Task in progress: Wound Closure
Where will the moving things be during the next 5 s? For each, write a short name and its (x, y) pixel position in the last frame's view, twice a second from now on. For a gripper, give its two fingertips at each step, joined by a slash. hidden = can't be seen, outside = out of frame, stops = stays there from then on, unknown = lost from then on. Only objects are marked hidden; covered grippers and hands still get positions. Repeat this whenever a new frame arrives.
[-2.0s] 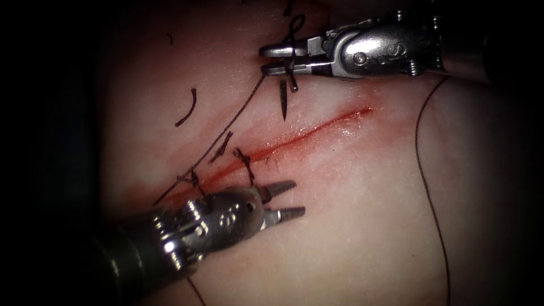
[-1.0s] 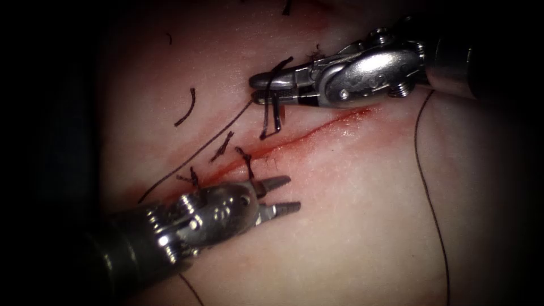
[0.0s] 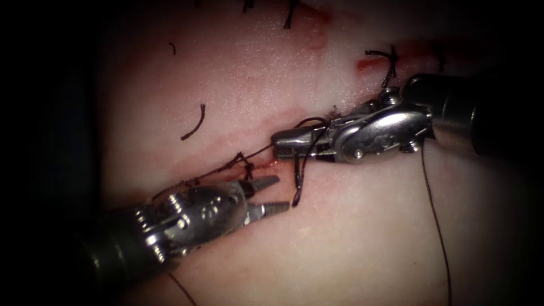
curved suture needle: (296, 165) (292, 186) (290, 201) (299, 187) (298, 143) (269, 98) (265, 95) (265, 102) (273, 127) (283, 157) (292, 179)
black suture thread: (202, 176) (204, 181) (206, 183) (212, 176) (208, 166) (200, 140) (200, 136) (202, 138) (205, 140) (209, 142) (213, 146)
left gripper: (278, 179)/(289, 206) (271, 180)/(281, 208) (270, 180)/(278, 209) (274, 181)/(284, 208) (303, 181)/(313, 207) (290, 184)/(300, 210) (289, 187)/(299, 212) (283, 188)/(294, 215) (281, 190)/(291, 215) (279, 192)/(290, 216) (277, 194)/(287, 218)
right gripper: (272, 139)/(275, 152) (269, 162)/(272, 174) (270, 180)/(272, 192) (278, 165)/(279, 177) (271, 116)/(275, 130) (239, 69)/(241, 87) (236, 56)/(236, 72) (235, 68)/(234, 81) (242, 95)/(242, 108) (252, 126)/(252, 139) (262, 147)/(262, 160)

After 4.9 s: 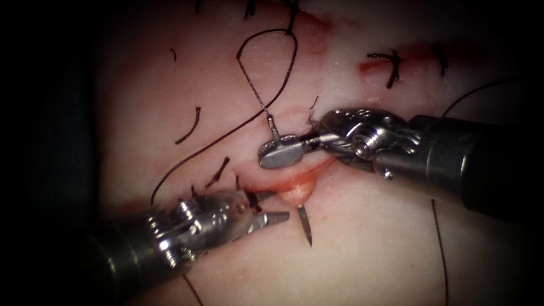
curved suture needle: (292, 180) (295, 176) (290, 154) (290, 153) (289, 149) (288, 145) (299, 161) (319, 192) (329, 183) (324, 115) (319, 47)
black suture thread: (212, 144) (217, 157) (215, 148) (214, 148) (213, 137) (213, 127) (211, 125) (209, 130) (210, 132) (213, 130) (217, 128)
left gripper: (277, 193)/(289, 216) (276, 197)/(280, 226) (295, 173)/(295, 208) (308, 175)/(303, 208) (311, 171)/(309, 196) (314, 167)/(315, 183) (328, 177)/(332, 190) (348, 197)/(354, 210) (359, 186)/(366, 202) (357, 132)/(362, 154) (354, 77)/(358, 105)
right gripper: (259, 151)/(260, 163) (271, 128)/(271, 148) (311, 85)/(313, 99) (309, 86)/(311, 102) (317, 71)/(320, 94) (324, 56)/(329, 86) (328, 54)/(333, 90) (330, 61)/(335, 100) (337, 71)/(342, 110) (352, 85)/(359, 121) (368, 99)/(375, 132)

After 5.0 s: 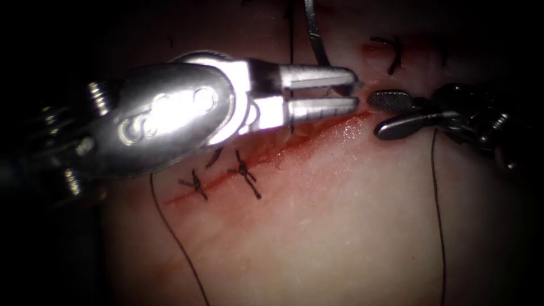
curved suture needle: (319, 47) (314, 116) (307, 133) (308, 133) (316, 142) (321, 143) (325, 140) (327, 145) (333, 151) (331, 149) (326, 148)
black suture thread: (217, 128) (223, 116) (221, 116) (221, 116) (221, 116) (221, 116) (221, 116) (221, 116) (221, 115) stops
left gripper: (354, 77)/(358, 105) (342, 171)/(340, 189) (330, 184)/(328, 201) (332, 184)/(330, 200) (341, 193)/(338, 209) (329, 183)/(330, 210) (303, 162)/(311, 204) (296, 157)/(304, 200) (293, 178)/(295, 196) (286, 168)/(287, 179) (285, 154)/(285, 164)
right gripper: (368, 99)/(375, 132) (373, 88)/(383, 106) (335, 102)/(350, 116) (299, 109)/(312, 123) (289, 112)/(297, 120) (290, 108)/(296, 115) (298, 99)/(303, 110) (304, 97)/(310, 113) (312, 98)/(318, 116) (312, 97)/(317, 115) (306, 96)/(311, 116)

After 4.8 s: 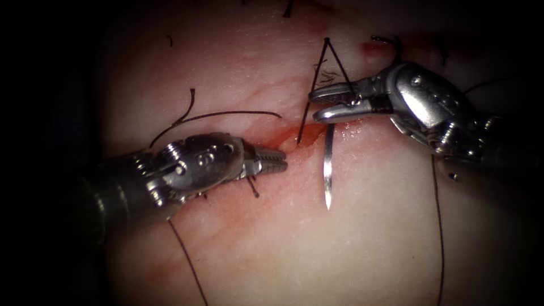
curved suture needle: (329, 149) (322, 147) (314, 144) (312, 141) (312, 130) (304, 127) (295, 130) (295, 141) (301, 131) stops
black suture thread: (221, 112) (219, 110) (217, 108) (217, 111) (219, 118) (220, 122) stops
left gripper: (286, 156)/(286, 167) (283, 151)/(284, 160) (281, 146)/(281, 152) (280, 146)/(278, 152) (286, 151)/(280, 161) (287, 151)/(282, 168) (287, 150)/(281, 169) (288, 143)/(289, 165) (283, 159)/(292, 195) (288, 177)/(298, 214) (296, 195)/(305, 228)
right gripper: (309, 97)/(314, 116) (302, 95)/(306, 115) (294, 94)/(298, 114) (292, 91)/(296, 111) (292, 83)/(296, 102) (283, 82)/(286, 100) (274, 86)/(277, 103) (272, 97)/(276, 115) (277, 91)/(281, 109) (276, 91)/(279, 108) (272, 94)/(275, 110)

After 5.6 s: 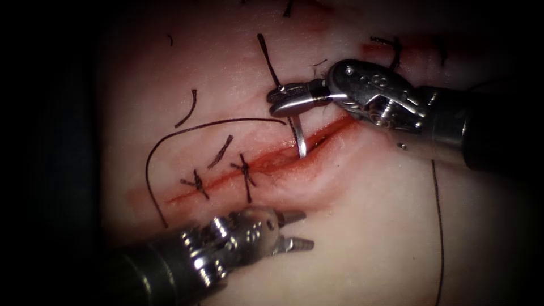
curved suture needle: (299, 140) (298, 146) (300, 164) (301, 191) (305, 210) (310, 204) (302, 174) (290, 148) (289, 147) (306, 168) (328, 213)
black suture thread: (217, 122) (217, 126) (217, 149) (217, 132) (217, 122) (216, 121) (215, 111) (214, 99) (213, 96) (215, 96) (216, 103)
left gripper: (305, 216)/(313, 246) (300, 216)/(309, 245) (290, 219)/(301, 247) (287, 218)/(298, 245) (284, 217)/(296, 244) (286, 214)/(295, 243) (298, 204)/(302, 239) (314, 182)/(319, 223) (320, 168)/(326, 198) (330, 177)/(335, 192) (341, 198)/(345, 211)
right gripper: (268, 97)/(270, 111) (266, 103)/(268, 117) (264, 122)/(266, 136) (265, 148)/(268, 163) (271, 169)/(273, 183) (284, 171)/(286, 186) (307, 145)/(308, 167) (335, 112)/(336, 139) (349, 93)/(349, 129) (350, 92)/(351, 134) (339, 119)/(345, 169)

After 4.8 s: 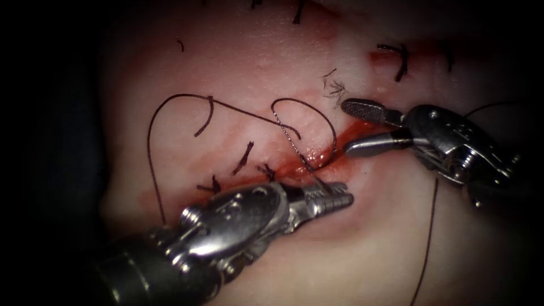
curved suture needle: (332, 200) (322, 232) (309, 254) (300, 286) (243, 294) (205, 255) (182, 232) (166, 225) (106, 189) (120, 192) (122, 196)
black suture thread: (219, 103) (210, 104) (208, 105) (207, 103) (210, 89) (217, 100) (222, 129) (220, 175) (210, 177) (211, 170) (212, 143)
left gripper: (347, 187)/(353, 200) (331, 215)/(333, 227) (317, 234)/(317, 249) (302, 268)/(300, 289) (232, 283)/(230, 298) (193, 244)/(191, 268) (173, 227)/(172, 253) (165, 232)/(166, 250) (102, 196)/(104, 210) (117, 198)/(121, 215) (121, 201)/(124, 218)
right gripper: (342, 105)/(345, 150) (335, 141)/(346, 196) (304, 169)/(321, 222) (295, 172)/(310, 218) (297, 172)/(304, 207) (304, 180)/(307, 198) (297, 224)/(298, 230) (287, 271)/(289, 286) (328, 153)/(329, 211) (298, 165)/(303, 209) (290, 177)/(292, 190)

